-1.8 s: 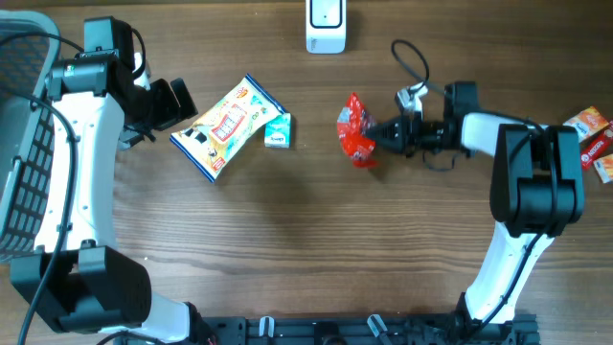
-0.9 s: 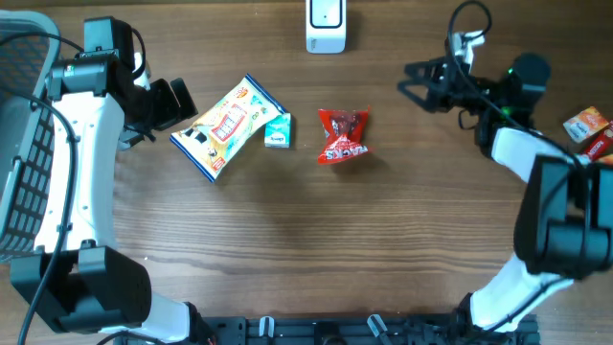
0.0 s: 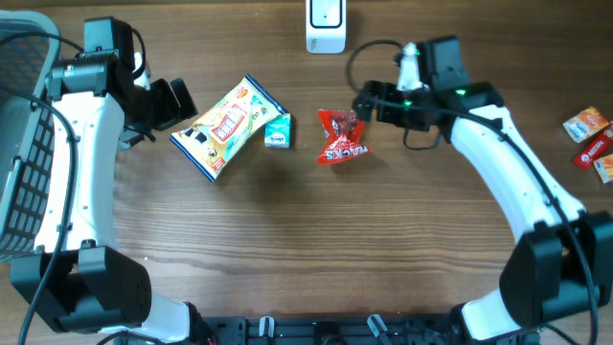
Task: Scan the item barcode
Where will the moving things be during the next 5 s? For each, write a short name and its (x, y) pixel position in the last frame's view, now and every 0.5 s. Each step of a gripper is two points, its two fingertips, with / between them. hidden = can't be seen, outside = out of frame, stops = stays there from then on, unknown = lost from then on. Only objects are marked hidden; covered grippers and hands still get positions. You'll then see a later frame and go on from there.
red candy bag: (344, 136) (344, 136) (344, 136) (345, 133) (347, 127) (323, 113) (352, 144) (310, 209) (310, 209) (310, 209) (309, 203)
robot's right gripper: (353, 103)/(394, 109) (307, 163)/(338, 125) (323, 188)/(343, 149) (344, 155)/(370, 125) (347, 135)/(347, 135) (338, 98)/(338, 98) (344, 130)/(344, 130) (355, 135)/(363, 137) (309, 207)/(341, 190) (304, 223)/(327, 188) (309, 215)/(320, 199)

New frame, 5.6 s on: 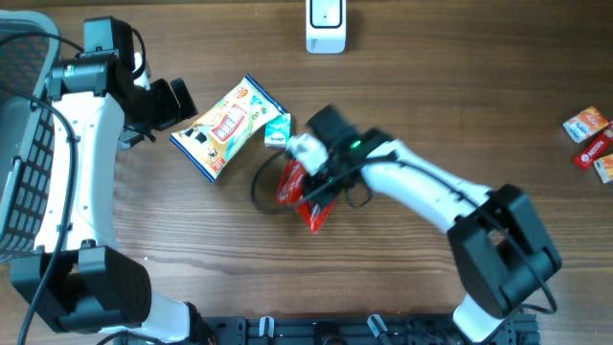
red candy bag: (306, 194) (349, 121) (380, 91) (362, 132) (351, 157) (349, 156) (340, 154) (326, 151) (317, 149) stops
robot's left gripper: (147, 134)/(193, 113) (147, 134)/(193, 113) (147, 134)/(193, 113) (147, 134)/(193, 113) (147, 134)/(193, 113) (147, 134)/(193, 113) (147, 134)/(193, 113) (147, 134)/(193, 113) (147, 134)/(193, 113) (157, 122)/(199, 97) (270, 173)/(306, 160)
robot's right gripper: (307, 192)/(308, 191) (364, 113)/(364, 113) (384, 93)/(384, 93) (370, 139)/(383, 149) (351, 159)/(386, 162) (349, 174)/(377, 176) (340, 162)/(359, 168) (339, 156)/(341, 158) (341, 156)/(344, 159) (382, 148)/(408, 159) (383, 148)/(411, 158)

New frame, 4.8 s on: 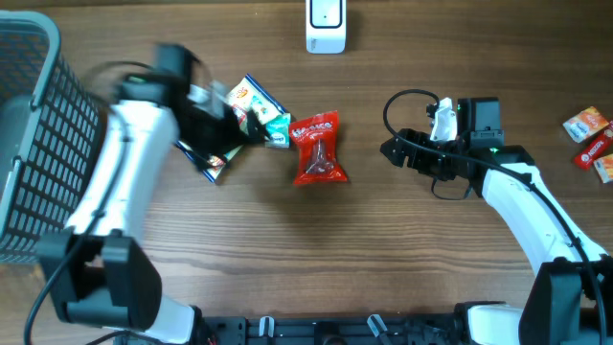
red candy bag: (317, 149) (317, 149) (317, 149) (316, 151) (300, 150) (284, 158) (280, 166) (283, 169) (291, 166) (293, 163) (292, 156)
robot's left gripper: (232, 161)/(270, 141) (287, 173)/(322, 163) (296, 175)/(327, 160) (315, 171)/(315, 171) (295, 165)/(295, 165) (293, 171)/(293, 171) (282, 160)/(295, 159) (243, 199)/(283, 180) (253, 194)/(282, 174) (273, 177)/(274, 177) (270, 173)/(270, 173)
robot's right gripper: (383, 148)/(411, 158) (383, 148)/(411, 158) (382, 149)/(409, 158) (382, 149)/(408, 158) (383, 149)/(408, 158) (390, 144)/(417, 153) (400, 143)/(425, 154) (399, 148)/(425, 158) (397, 150)/(422, 160) (393, 150)/(416, 160) (393, 148)/(415, 157)

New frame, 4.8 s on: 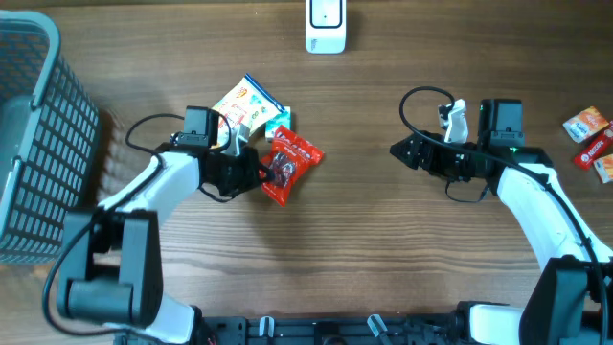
red candy bag: (288, 164) (301, 157) (297, 155) (283, 144) (314, 158) (362, 181) (357, 186) (353, 188) (352, 193) (351, 189) (351, 182)
robot's left gripper: (271, 178)/(272, 178) (304, 180)/(304, 180) (277, 181)/(278, 181) (293, 165)/(293, 165) (311, 181)/(313, 181) (321, 188)/(360, 208) (279, 161)/(331, 167) (209, 175)/(258, 159) stops
robot's right gripper: (392, 149)/(415, 158) (393, 145)/(416, 153) (433, 138)/(449, 152) (437, 140)/(451, 154) (437, 141)/(451, 155) (435, 140)/(451, 156) (419, 163)/(429, 174) (362, 183)/(362, 183) (344, 189)/(345, 189) (342, 145)/(342, 145) (393, 161)/(394, 162)

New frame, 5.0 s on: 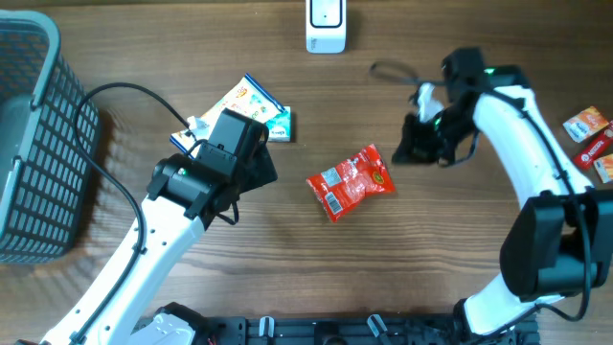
red candy bag: (351, 182) (347, 180) (344, 168) (350, 124) (347, 123) (346, 122) (345, 119) (343, 112) (343, 81) (353, 64) (355, 64)
robot's left gripper: (211, 179)/(260, 162) (211, 179)/(260, 162) (210, 181)/(259, 164) (209, 184)/(258, 167) (207, 188)/(256, 171) (208, 184)/(258, 168) (208, 188)/(257, 172) stops
robot's right gripper: (393, 161)/(394, 162) (358, 219)/(358, 219) (344, 193)/(345, 193) (372, 136)/(373, 136) (354, 123)/(375, 136) (346, 129)/(371, 152) (347, 116)/(365, 136) (352, 117)/(353, 118) (357, 79)/(357, 79) (373, 69)/(372, 69) (373, 68)/(372, 69)

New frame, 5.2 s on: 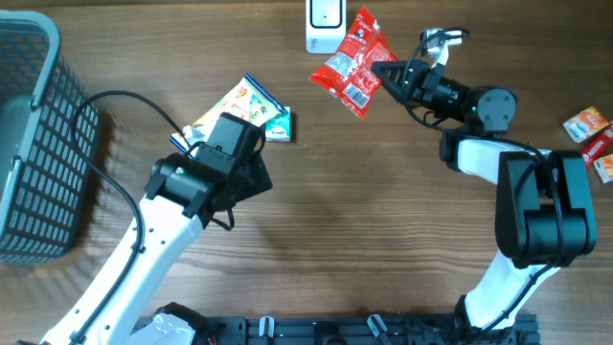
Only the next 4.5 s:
red candy bag: (355, 63) (349, 55) (356, 33) (358, 17) (353, 13) (343, 6) (333, 11) (345, 2) (493, 3) (603, 86)
robot's left gripper: (206, 192)/(255, 174) (190, 193)/(236, 169) stops
robot's right gripper: (371, 68)/(371, 68) (376, 59)/(377, 59) (368, 29)/(370, 28) (357, 19)/(358, 18) (349, 8)/(350, 8) outside (325, 17)/(326, 16) outside outside (607, 81)/(609, 81)

